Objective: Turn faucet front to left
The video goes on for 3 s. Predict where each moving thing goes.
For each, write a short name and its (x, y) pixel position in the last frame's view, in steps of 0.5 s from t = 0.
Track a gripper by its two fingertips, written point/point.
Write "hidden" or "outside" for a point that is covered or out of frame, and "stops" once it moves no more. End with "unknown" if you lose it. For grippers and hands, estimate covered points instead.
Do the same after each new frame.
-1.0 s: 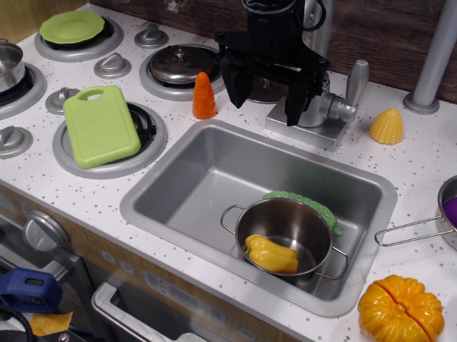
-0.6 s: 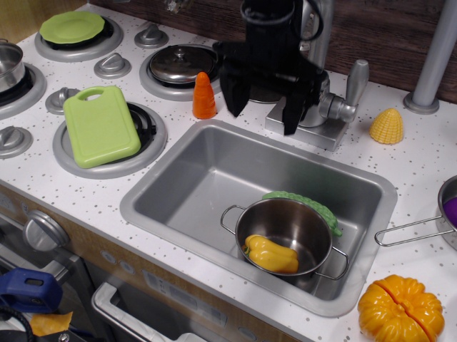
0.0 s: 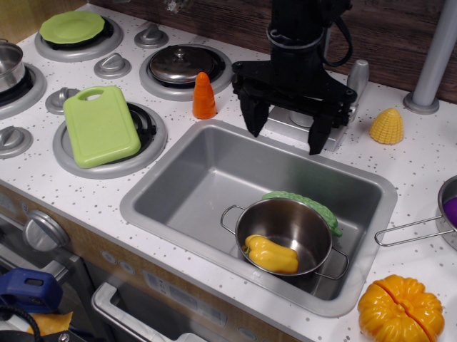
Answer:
gray curved faucet spout: (304, 30) (304, 30) (303, 30) (295, 26) (287, 23) (284, 18) (283, 16)
black robot gripper: (255, 137)/(313, 155) (291, 132)/(347, 153) (314, 109)/(368, 133) (293, 98)/(341, 123) (271, 87)/(314, 112) (262, 79)/(300, 104) (258, 68)/(295, 92)

